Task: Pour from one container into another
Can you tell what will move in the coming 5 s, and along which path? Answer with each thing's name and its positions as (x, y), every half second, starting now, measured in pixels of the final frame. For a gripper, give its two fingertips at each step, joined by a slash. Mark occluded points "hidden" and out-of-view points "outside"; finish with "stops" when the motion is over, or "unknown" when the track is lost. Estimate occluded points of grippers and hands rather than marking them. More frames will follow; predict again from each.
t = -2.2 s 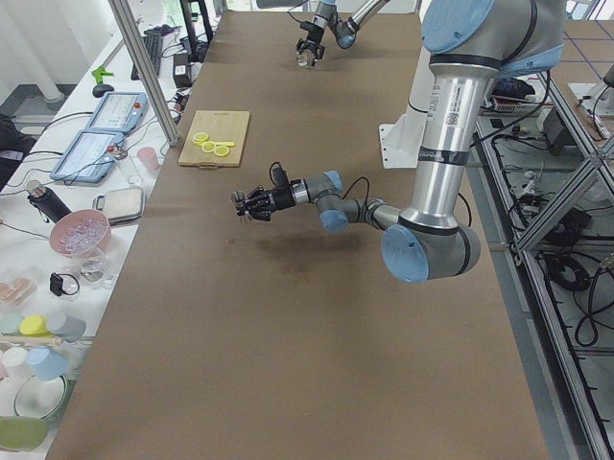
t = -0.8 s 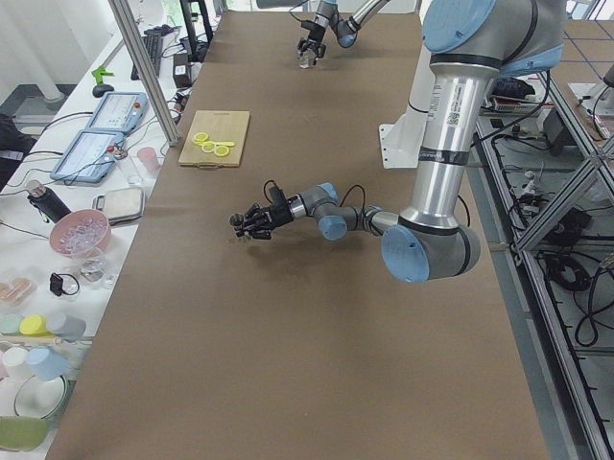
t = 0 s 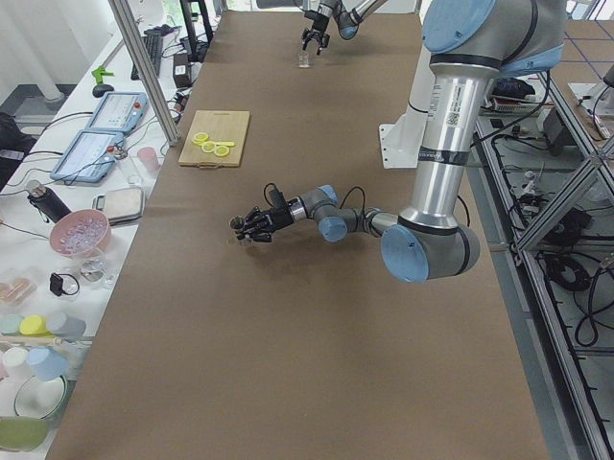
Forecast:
robot's left gripper: (238, 238)/(236, 233) (238, 237)/(237, 232) (240, 239)/(237, 230) (241, 240)/(237, 227) (245, 240)/(238, 219) (245, 236)/(238, 216) (248, 234)/(242, 214) (250, 219)/(243, 199) (254, 199)/(251, 183) (261, 185)/(260, 172) (268, 168)/(276, 158)
robot's right gripper: (318, 56)/(305, 52) (327, 42)/(315, 40) (336, 38)/(327, 37) (334, 39)/(327, 38) (326, 39)/(321, 35) (321, 37)/(319, 31) (324, 30)/(324, 23) (329, 20)/(329, 12) (336, 11)/(336, 2) (340, 6)/outside (335, 10)/(334, 2)

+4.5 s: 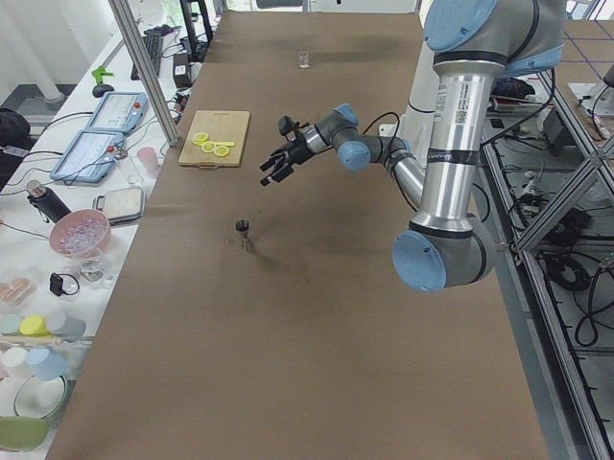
robot's left gripper: (261, 184)/(261, 171) (269, 167)/(278, 158) (268, 160)/(283, 152) (254, 164)/(273, 153) (242, 181)/(263, 167) (243, 212)/(263, 192) (254, 261)/(271, 236) (271, 320)/(286, 287) (287, 348)/(292, 309) (279, 349)/(281, 310) (275, 344)/(276, 306)
robot's right gripper: (340, 6)/outside (335, 11)/(333, 3) (328, 12)/(328, 3) (327, 12)/(328, 3) (327, 12)/(328, 3) (325, 12)/(326, 3) stops

